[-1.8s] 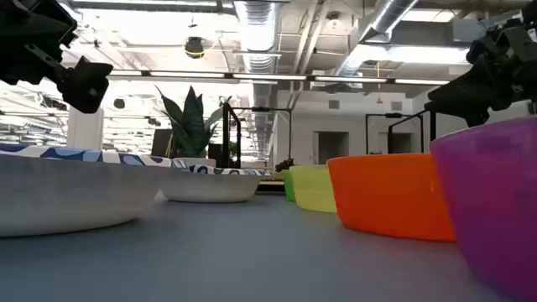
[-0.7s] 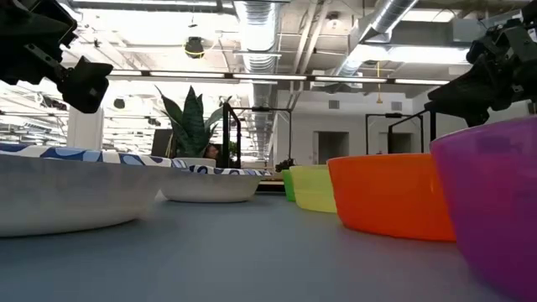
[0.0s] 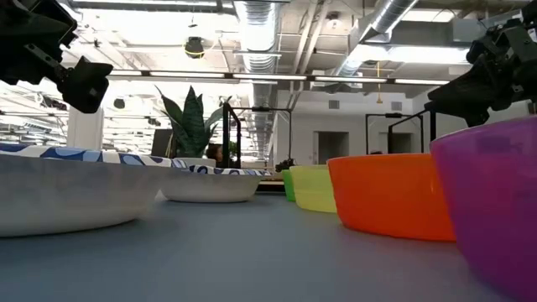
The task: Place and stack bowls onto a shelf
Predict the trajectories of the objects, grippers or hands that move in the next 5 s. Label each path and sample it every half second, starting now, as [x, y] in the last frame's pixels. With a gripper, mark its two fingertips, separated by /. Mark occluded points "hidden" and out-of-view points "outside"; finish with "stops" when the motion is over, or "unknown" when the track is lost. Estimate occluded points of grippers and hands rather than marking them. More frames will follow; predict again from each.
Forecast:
robot's left gripper: [106, 66]/[62, 27] [106, 66]/[62, 27] [108, 66]/[66, 29] [112, 75]/[89, 27] [136, 93]/[136, 56] [136, 98]/[138, 65] [135, 46]/[126, 12] [133, 36]/[124, 1] [155, 13]/outside [169, 29]/outside [167, 31]/[179, 1]
robot's right gripper: [427, 98]/[424, 108] [427, 98]/[424, 108] [427, 98]/[424, 108] [427, 98]/[424, 108] [426, 96]/[424, 109] [424, 75]/[421, 93] outside [369, 32]/[371, 40] [355, 77]/[363, 84] [350, 130]/[360, 135] [342, 174]/[352, 176]

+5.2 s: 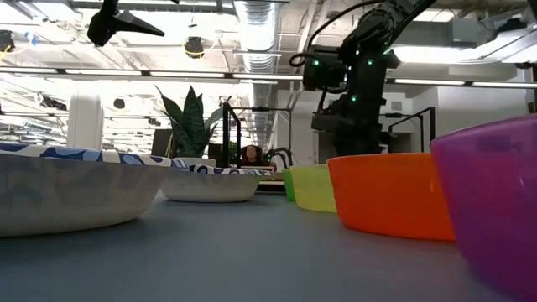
green plastic bowl: [317, 185] [314, 166] [293, 125] [277, 146] [269, 156] [272, 159] stops
blue-patterned white paper bowl: [210, 184] [210, 184] [210, 184] [210, 184] [210, 184] [210, 184] [210, 184] [210, 184] [215, 180] [255, 139] [295, 99]
purple plastic bowl: [514, 208] [523, 208] stops
robot's left gripper: [167, 31]/[179, 1] [167, 32]/[179, 3] [167, 35]/[180, 8] [166, 38]/[179, 11] [166, 38]/[179, 12] [164, 43]/[177, 17] [159, 41]/[172, 14] [143, 42]/[154, 15] [139, 45]/[151, 19] stops
robot's right gripper: [344, 181]/[354, 182] [345, 175]/[345, 175] [310, 123]/[311, 123] [295, 143]/[296, 143] [287, 148]/[290, 148] [284, 113]/[295, 117] [278, 87]/[290, 96] [260, 144]/[277, 155] [258, 179]/[275, 188] [261, 159]/[261, 159] [327, 90]/[327, 90]

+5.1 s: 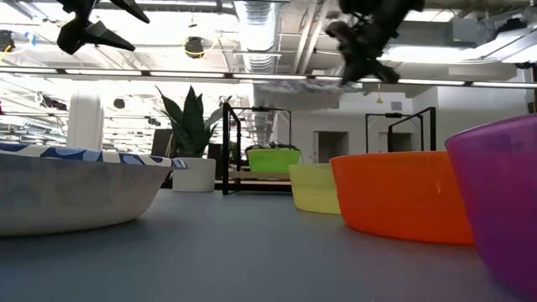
blue-patterned white paper bowl: [300, 93] [349, 106] [355, 143] [358, 156] [359, 164] stops
robot's left gripper: [138, 47]/[150, 22] [137, 48]/[150, 24] [131, 59]/[147, 36] [130, 61]/[146, 38] [130, 61]/[146, 39] [130, 60]/[146, 39] [131, 60]/[145, 39] [130, 61]/[144, 41] [127, 64]/[142, 45] stops
robot's right gripper: [339, 91]/[339, 91] [367, 100]/[367, 100] [364, 139]/[364, 139] [365, 143]/[365, 144] [359, 125]/[362, 127] [341, 59]/[347, 64] [388, 59]/[393, 61] [425, 124]/[433, 121] [438, 167]/[443, 160] [446, 189]/[446, 184] [438, 160]/[438, 160]

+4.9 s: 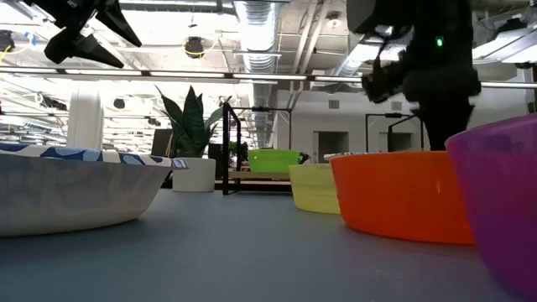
blue-patterned white paper bowl: hidden [398, 82] [364, 79] [353, 105] [359, 136] [360, 151] [360, 158] stops
robot's right gripper: [442, 168]/[442, 168] [389, 40]/[389, 40] [345, 31]/[345, 31] [351, 111]/[351, 111] [358, 137]/[358, 137] [360, 144]/[361, 142] [341, 94]/[347, 101] [426, 39]/[428, 63] outside outside outside

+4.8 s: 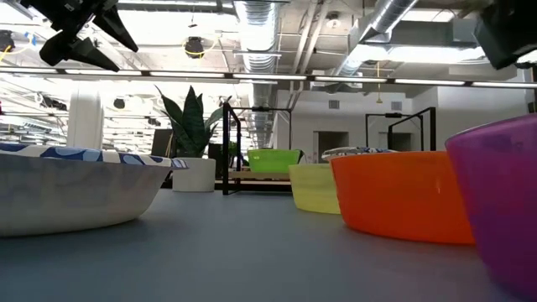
blue-patterned white paper bowl: hidden hidden [369, 81] [351, 116] [355, 133] [360, 149] stops
robot's left gripper: [123, 68]/[139, 50] [123, 68]/[139, 50] [122, 69]/[139, 50] [121, 69]/[138, 52] [120, 70]/[137, 53] [120, 70]/[137, 53] [120, 70]/[137, 53] [102, 76]/[98, 46] [89, 104]/[74, 77] [99, 141]/[80, 120] [78, 205]/[51, 193]
robot's right gripper: outside [500, 59]/[500, 59] [347, 57]/[347, 57] [350, 120]/[350, 120] [358, 140]/[358, 140] [362, 139]/[361, 137] [334, 86]/[332, 94] [355, 55]/[351, 71] [406, 30]/[393, 52] [440, 9]/[418, 37] [437, 9]/[416, 34]

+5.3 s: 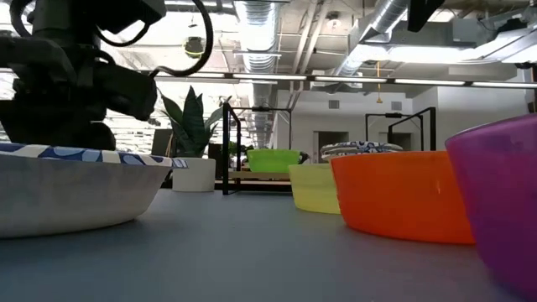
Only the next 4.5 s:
blue-patterned white paper bowl: [55, 189] [71, 179] [137, 128] [220, 67] [251, 29] [251, 16] [258, 7] [270, 3] [286, 8] [299, 11]
robot's left gripper: [64, 203]/[54, 197] [72, 188]/[72, 188] [147, 117]/[147, 117] [211, 88]/[211, 88] [232, 68]/[232, 68] [232, 58]/[232, 58] [249, 43]/[249, 43] [251, 48]/[251, 48] [256, 74]/[263, 59] [254, 82]/[268, 46]
robot's right gripper: [433, 11]/[413, 34] [403, 20]/[393, 36] [380, 8]/[366, 22] outside outside outside outside outside outside outside

